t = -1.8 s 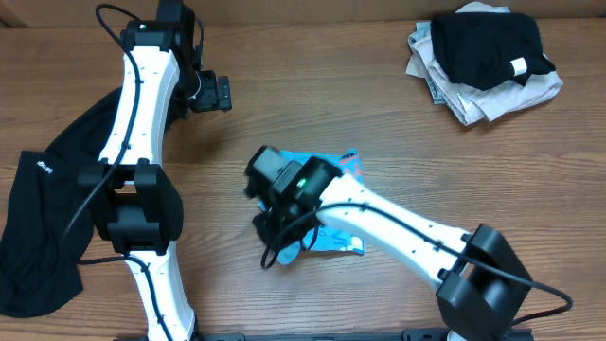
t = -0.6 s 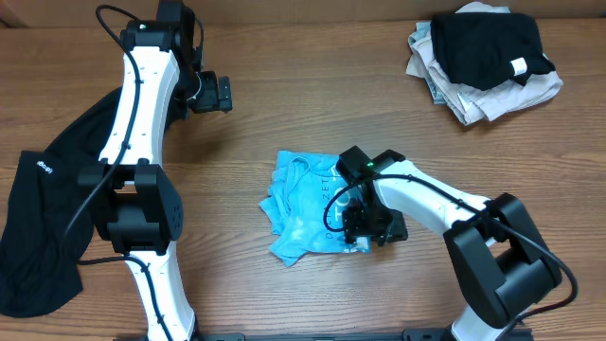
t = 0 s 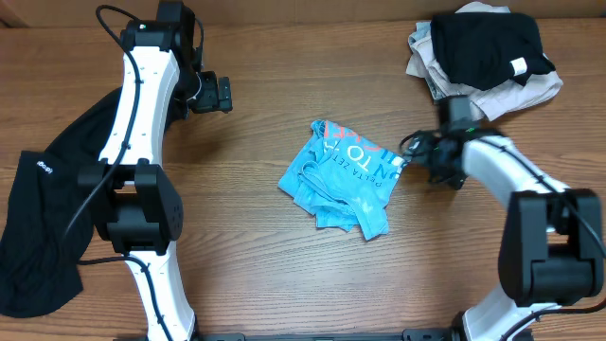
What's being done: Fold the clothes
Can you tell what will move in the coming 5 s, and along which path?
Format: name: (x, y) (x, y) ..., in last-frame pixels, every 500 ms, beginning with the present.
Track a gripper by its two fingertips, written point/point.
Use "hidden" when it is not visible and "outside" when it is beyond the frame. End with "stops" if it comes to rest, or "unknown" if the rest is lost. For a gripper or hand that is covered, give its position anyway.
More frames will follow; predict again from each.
light blue printed T-shirt: (344, 177) (344, 177) (344, 177) (345, 172) (345, 149) (345, 144) (343, 144) (344, 131) (372, 81) (417, 11) (487, 1)
robot's right gripper: (410, 154)/(442, 174) (371, 153)/(406, 168) (323, 229)/(362, 221) (367, 208)/(408, 210) (400, 162)/(430, 183) (359, 155)/(386, 187) (335, 162)/(356, 189) (350, 158)/(351, 159) (384, 72)/(386, 73) outside outside

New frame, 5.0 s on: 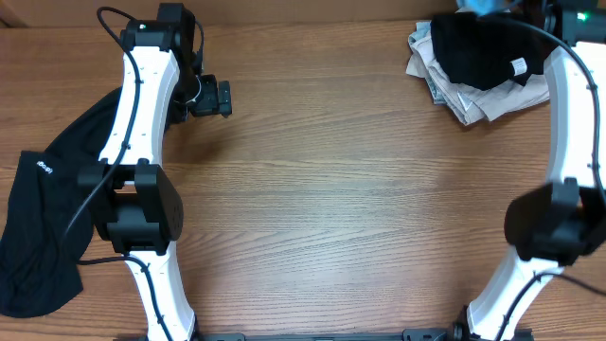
light blue printed T-shirt: (487, 1) (502, 44) (502, 44) (504, 44) (505, 44) stops
robot's left gripper: (181, 120)/(226, 113) (182, 117)/(226, 110) (182, 117)/(226, 110) (182, 117)/(226, 110) (182, 117)/(226, 110) (182, 117)/(226, 110) (182, 117)/(226, 110) (182, 117)/(226, 110) (182, 117)/(226, 110) (182, 116)/(226, 109) (158, 38)/(217, 38)
robot's right gripper: outside (503, 66)/(513, 74) (519, 36)/(555, 60) (508, 67)/(558, 96) (511, 53)/(565, 76) (447, 89)/(510, 84) (419, 190)/(468, 181) (417, 198)/(465, 189) stops

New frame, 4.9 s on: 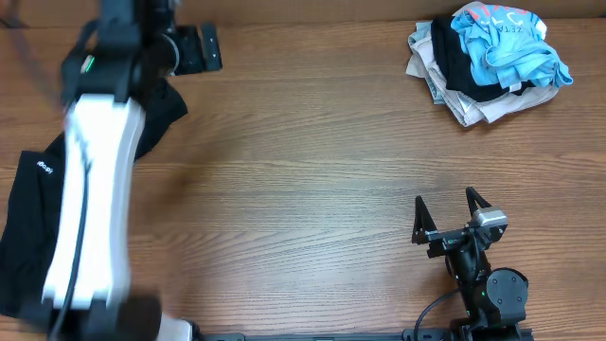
robot's left gripper: (162, 43)/(217, 38) (162, 137)/(220, 149) (173, 189)/(226, 201) (178, 189)/(230, 201) (182, 196)/(232, 206) stops

